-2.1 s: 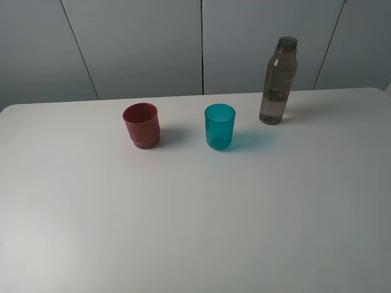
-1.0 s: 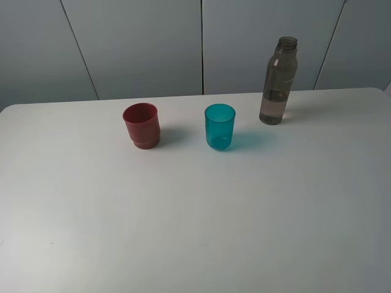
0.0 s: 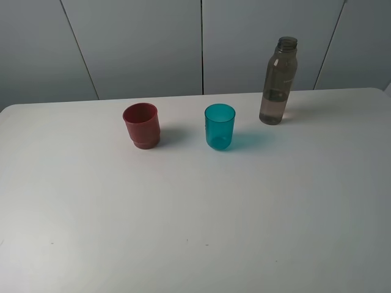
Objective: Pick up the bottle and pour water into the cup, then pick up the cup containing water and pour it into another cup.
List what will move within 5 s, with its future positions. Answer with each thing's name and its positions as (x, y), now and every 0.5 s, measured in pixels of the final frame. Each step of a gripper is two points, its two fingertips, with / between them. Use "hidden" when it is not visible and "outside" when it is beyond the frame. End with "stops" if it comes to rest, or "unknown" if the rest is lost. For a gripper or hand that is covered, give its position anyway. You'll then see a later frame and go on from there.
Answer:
black robot gripper: outside outside (320, 71)/(321, 68) (309, 84)/(312, 81) (292, 105)/(295, 103) (276, 125)/(281, 122) (263, 125)/(280, 122) (258, 108)/(287, 106) (257, 102)/(288, 101) (256, 97)/(288, 96) (256, 92)/(289, 92)

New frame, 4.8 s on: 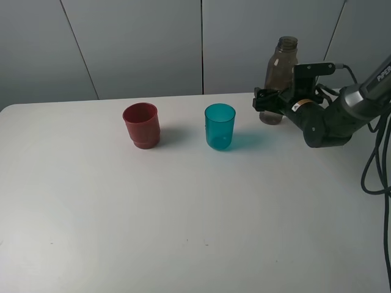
smoky transparent bottle: (279, 82) (279, 82) (279, 82) (279, 81) (280, 80) (288, 74) (283, 63) (261, 73) (259, 78) (264, 80) (266, 83)
black robot gripper: (255, 93)/(288, 93) (256, 90)/(290, 90) (257, 89)/(290, 89) (259, 89)/(289, 90) (261, 89)/(290, 89) (267, 84)/(297, 82) (263, 77)/(294, 70) (245, 90)/(274, 76) (249, 96)/(270, 72) (260, 98)/(273, 69) (268, 99)/(271, 67)

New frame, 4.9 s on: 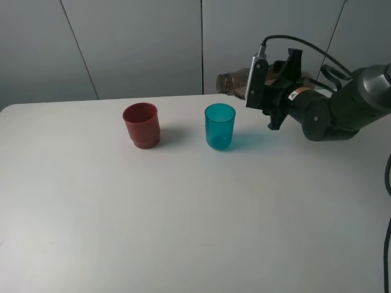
smoky transparent bottle: (266, 83) (267, 84) (269, 84) (269, 84) (270, 84) (271, 84) (272, 82) (272, 81) (270, 80) (267, 73) (264, 67)
black robot gripper: (268, 100)/(271, 67) (271, 99)/(271, 67) (274, 98)/(271, 66) (275, 98)/(271, 66) (277, 98)/(271, 66) (278, 97)/(270, 66) (280, 96)/(269, 65) (281, 94)/(269, 64) (279, 93)/(265, 64) (277, 86)/(259, 58) (275, 80)/(255, 53)

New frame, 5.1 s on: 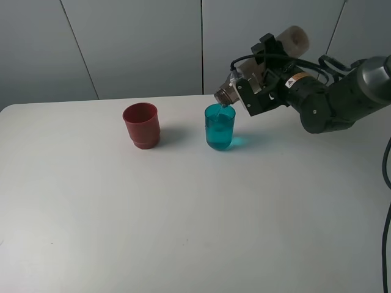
smoky transparent bottle: (263, 66) (261, 61) (284, 61) (306, 62) (297, 69) (293, 79) stops
black robot gripper: (274, 79)/(254, 52) (262, 78)/(267, 48) (270, 78)/(297, 63) (283, 74)/(316, 75) (274, 79)/(306, 81) (272, 88)/(304, 90) (268, 92)/(307, 94) (274, 113)/(312, 110) (282, 145)/(324, 132) (262, 160)/(298, 139) (248, 153)/(284, 130)

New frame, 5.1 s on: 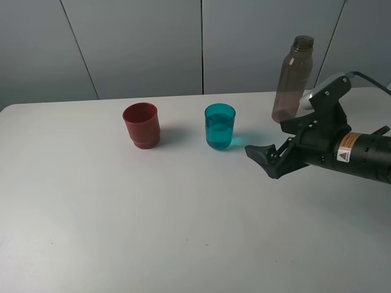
black robot gripper: (246, 150)/(281, 126) (232, 151)/(262, 127) (221, 148)/(249, 124) (216, 138)/(244, 116) (214, 136)/(242, 114) (212, 139)/(239, 117) (205, 144)/(232, 121) (202, 135)/(229, 114) (197, 140)/(225, 119) (196, 134)/(224, 113) (195, 131)/(223, 113)

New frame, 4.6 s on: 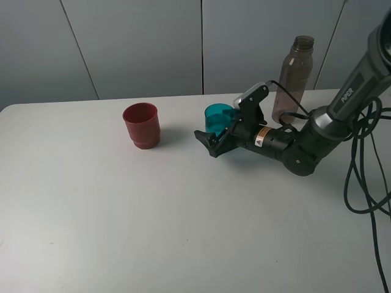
teal transparent cup: (220, 126) (219, 126) (218, 126) (216, 124) (201, 103) (187, 81) (174, 67) (164, 64) (158, 70) (152, 72) (152, 73)
black robot gripper: (195, 133)/(223, 112) (195, 131)/(223, 113) (196, 129)/(224, 114) (196, 126)/(224, 113) (181, 107)/(209, 92) (167, 88)/(194, 71) (155, 77)/(180, 57) (147, 74)/(169, 53) (143, 80)/(163, 58) (140, 85)/(154, 59) (145, 88)/(152, 59)

